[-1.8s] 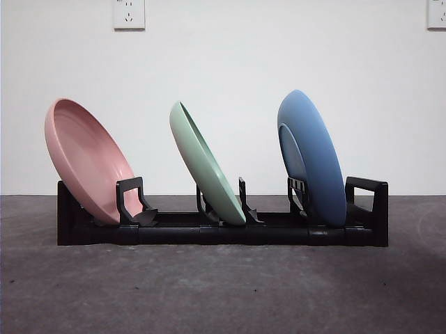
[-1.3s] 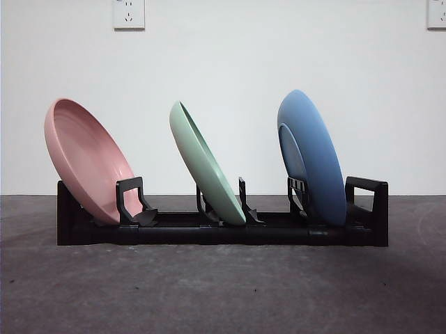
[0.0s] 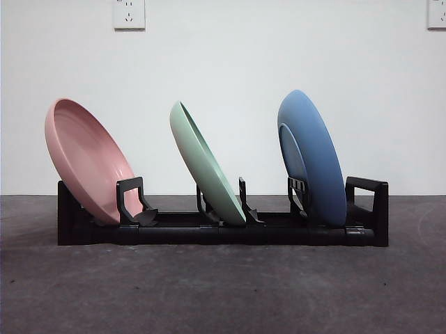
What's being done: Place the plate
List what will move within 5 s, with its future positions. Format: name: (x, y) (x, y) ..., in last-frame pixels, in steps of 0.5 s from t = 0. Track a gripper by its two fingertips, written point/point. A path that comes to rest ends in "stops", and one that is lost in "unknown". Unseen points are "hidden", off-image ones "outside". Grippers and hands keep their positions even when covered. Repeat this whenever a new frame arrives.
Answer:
blue plate: (312, 158) (312, 158) (312, 158) (312, 158) (312, 128) (325, 85) (368, 69) (331, 142) (254, 228) (231, 266) (225, 280)
right gripper: outside outside (361, 20)/(413, 66) (278, 67)/(308, 97) (277, 61)/(297, 74) (284, 33)/(292, 33) outside (296, 95)/(303, 92) (194, 225)/(203, 213) (128, 199)/(153, 196) (227, 89)/(260, 101)

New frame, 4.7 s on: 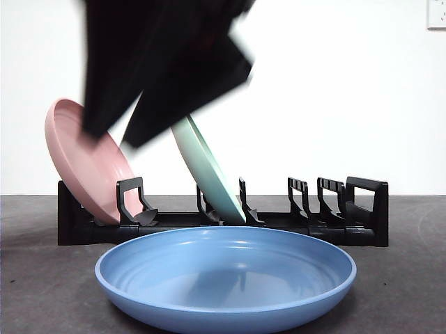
pink plate: (93, 161) (93, 161) (90, 155) (79, 125) (52, 56) (56, 65) (130, 130) (187, 208) (221, 259) (222, 264) (222, 264)
left gripper: outside (8, 51)/(58, 31) (36, 100)/(77, 101) (40, 74)/(49, 76) (0, 6)/(0, 6) outside (46, 104)/(57, 98) (84, 183)/(96, 179) (94, 225)/(120, 219) (37, 120)/(66, 101) outside
right gripper: (91, 138)/(130, 148) (344, 48)/(372, 61) (375, 30)/(403, 44) (378, 32)/(407, 45) (378, 32)/(407, 45) (378, 32)/(407, 45) (376, 31)/(405, 44) (370, 29)/(398, 42) (367, 28)/(394, 41) (367, 28)/(394, 41) (318, 26)/(344, 44)

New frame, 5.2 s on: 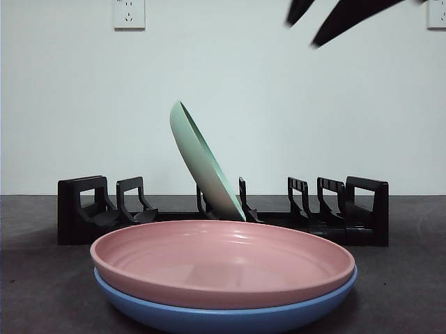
green plate: (207, 164) (207, 164) (207, 164) (207, 158) (211, 43) (211, 0) (231, 46) (240, 189) (224, 228) (223, 245) (226, 254)
right gripper: (289, 24)/(314, 46) (183, 68)/(206, 84) (166, 106)/(188, 117) (170, 119)/(178, 118) outside outside outside (154, 163)/(166, 152) (140, 228)/(154, 215) (102, 211)/(143, 200) (252, 69)/(305, 62)

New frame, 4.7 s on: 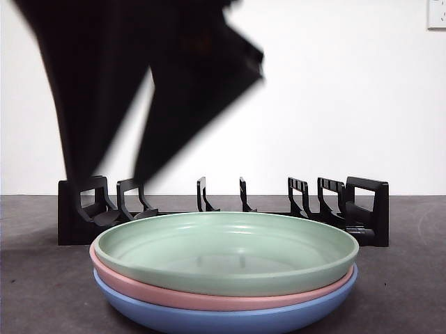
right gripper: (79, 195)/(140, 186) (323, 17)/(373, 11) outside outside outside outside outside outside outside outside outside

